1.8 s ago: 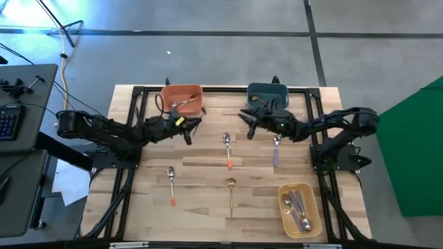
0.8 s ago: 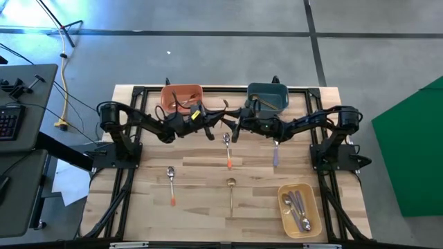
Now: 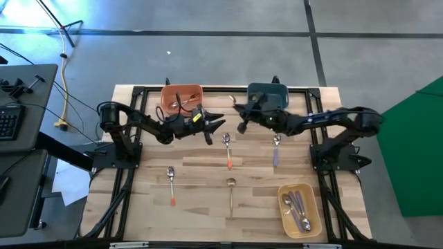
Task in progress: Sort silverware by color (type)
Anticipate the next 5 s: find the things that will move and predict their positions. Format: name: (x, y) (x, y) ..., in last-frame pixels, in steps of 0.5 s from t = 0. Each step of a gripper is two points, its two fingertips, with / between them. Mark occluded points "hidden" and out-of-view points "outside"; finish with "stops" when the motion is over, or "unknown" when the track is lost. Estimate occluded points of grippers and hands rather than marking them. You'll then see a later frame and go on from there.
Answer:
gold spoon: (237, 107) (252, 102) (264, 99) (264, 102) (264, 105) stops
orange-handled spoon: (228, 150) (228, 150) (228, 150) (228, 150) (228, 150) (228, 150) (228, 150) (228, 150) (229, 155) (214, 136) (195, 112)
robot's left gripper: (224, 115)/(226, 119) (221, 119)/(223, 124) (221, 119)/(223, 124) (221, 120)/(223, 125) (221, 121)/(223, 126) (222, 133)/(222, 133) (221, 132)/(223, 137) (225, 132)/(228, 138) (228, 137)/(228, 138) (225, 120)/(226, 120) (180, 91)/(180, 91)
robot's right gripper: (233, 106)/(233, 105) (266, 96)/(266, 96) (271, 100)/(271, 100) (270, 101)/(271, 100) (273, 99)/(274, 97) (262, 102)/(262, 102) (245, 121)/(245, 121) stops

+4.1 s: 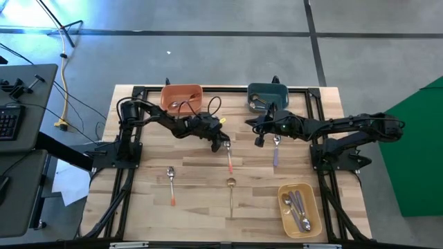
orange-handled spoon: (229, 156) (210, 131) (191, 107) (183, 99) (181, 102) (183, 107) stops
gold spoon: (231, 197) (231, 197) (231, 197) (231, 197) (231, 197) (231, 197) (231, 197) (231, 197) (231, 197) (235, 190) (248, 150)
robot's left gripper: (228, 138)/(228, 139) (219, 113)/(219, 113) (174, 91)/(174, 91) (167, 91)/(167, 91) (167, 94)/(167, 94) (166, 93)/(170, 94) (178, 106)/(183, 110) (192, 136)/(193, 142) (193, 143)/(193, 150) stops
robot's right gripper: (246, 122)/(246, 122) (246, 120)/(246, 120) (246, 120)/(246, 120) (246, 120)/(246, 120) (246, 120)/(246, 120) (247, 124)/(248, 123) (239, 164)/(240, 157) (232, 181)/(232, 174) (230, 182)/(231, 176) (231, 180)/(231, 180) (233, 145)/(233, 145)

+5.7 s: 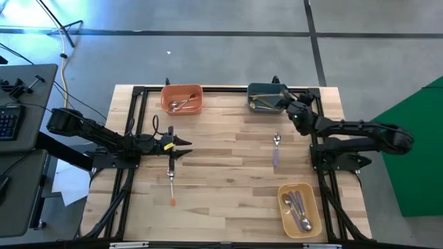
gold spoon: (268, 95) (267, 101) (267, 103) stops
robot's left gripper: (192, 145)/(193, 150) (192, 145)/(193, 150) (192, 146)/(192, 152) (191, 147)/(191, 153) (189, 161)/(189, 163) (168, 173)/(170, 177) (166, 164)/(171, 172) (168, 161)/(171, 169) (168, 162)/(171, 169) (170, 164)/(171, 171) (171, 168)/(171, 171)
robot's right gripper: (286, 94)/(286, 94) (286, 101)/(286, 101) (287, 102)/(287, 102) (282, 99)/(285, 100) (269, 105)/(270, 104) (257, 128)/(257, 128) (255, 137)/(255, 137) (255, 141)/(255, 141) (255, 138)/(255, 138) stops

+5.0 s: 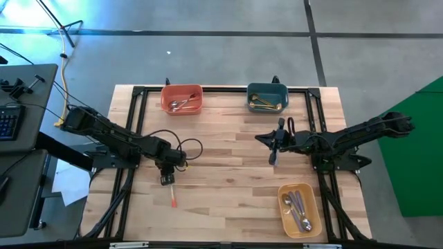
orange-handled spoon: (172, 187) (178, 181) (189, 130) (183, 104) (183, 95) (187, 99) (187, 103) stops
robot's left gripper: (171, 168)/(171, 171) (174, 164)/(174, 164) (178, 126)/(178, 126) (164, 92)/(164, 92) (171, 94)/(171, 94) (172, 97)/(173, 97) (167, 93)/(171, 95) (190, 108)/(192, 110) (190, 132)/(192, 135) stops
robot's right gripper: (255, 137)/(255, 137) (255, 137)/(255, 137) (255, 137)/(255, 137) (255, 137)/(255, 137) (255, 137)/(255, 137) (255, 137)/(255, 137) (257, 134)/(257, 134) (275, 138)/(276, 138) (281, 149)/(285, 147) (277, 145)/(281, 143) (272, 144)/(277, 142)

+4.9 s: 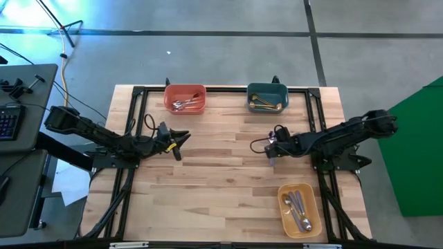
purple-handled spoon: (272, 149) (271, 149) (271, 147) (277, 157) (283, 168) (289, 179) (296, 199) (294, 206) stops
robot's left gripper: (189, 132)/(190, 135) (189, 132)/(190, 135) (189, 132)/(190, 135) (189, 132)/(190, 135) (189, 132)/(190, 135) (189, 132)/(190, 135) (189, 132)/(190, 135) (189, 132)/(190, 135) (190, 135)/(191, 137) (191, 139)/(192, 141) (193, 143)/(193, 144)
robot's right gripper: (272, 144)/(277, 142) (269, 143)/(274, 141) (272, 144)/(275, 143) (275, 144)/(275, 144) (277, 145)/(277, 145) (286, 173)/(286, 173) (300, 195)/(300, 195) (296, 200)/(296, 200) (290, 199)/(290, 198) (289, 201)/(291, 197) (266, 179)/(266, 179)

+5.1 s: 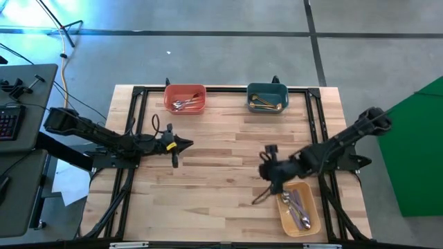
robot's left gripper: (193, 142)/(193, 143) (194, 141)/(194, 141) (190, 138)/(190, 138) (186, 137)/(186, 137) (179, 140)/(179, 141) (174, 130)/(174, 130) stops
robot's right gripper: (261, 173)/(261, 173) (250, 148)/(250, 148) (270, 130)/(270, 130) (278, 129)/(278, 129) (280, 129)/(280, 129) (280, 127)/(280, 127) (284, 117)/(284, 117) stops

